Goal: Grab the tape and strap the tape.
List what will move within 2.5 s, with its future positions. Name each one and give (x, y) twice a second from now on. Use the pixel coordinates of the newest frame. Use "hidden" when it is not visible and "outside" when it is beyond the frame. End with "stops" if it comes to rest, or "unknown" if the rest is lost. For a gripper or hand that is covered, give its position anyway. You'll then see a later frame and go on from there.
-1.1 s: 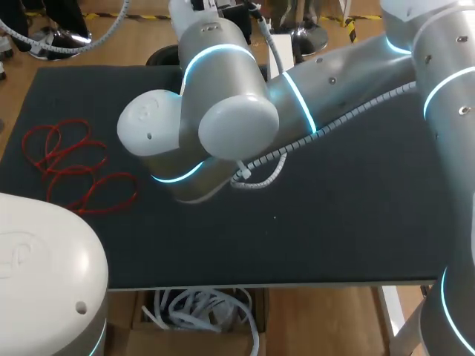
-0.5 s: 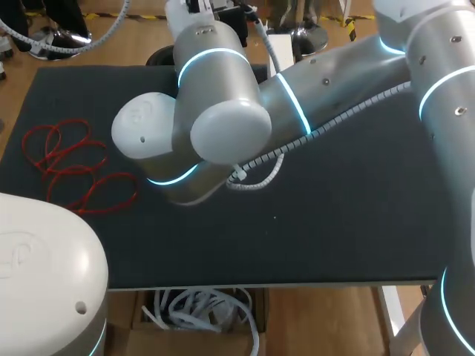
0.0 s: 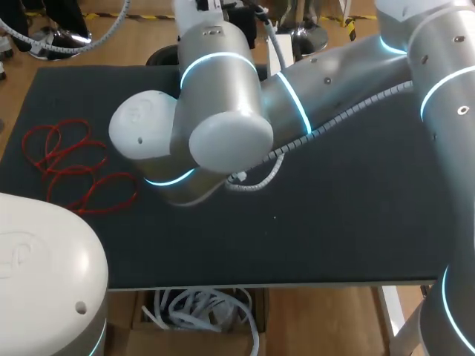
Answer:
red strapping tape: hidden (218, 7) (232, 14) (226, 21) (175, 58) (134, 88)
robot's left gripper: outside outside outside outside (146, 21) (88, 66)

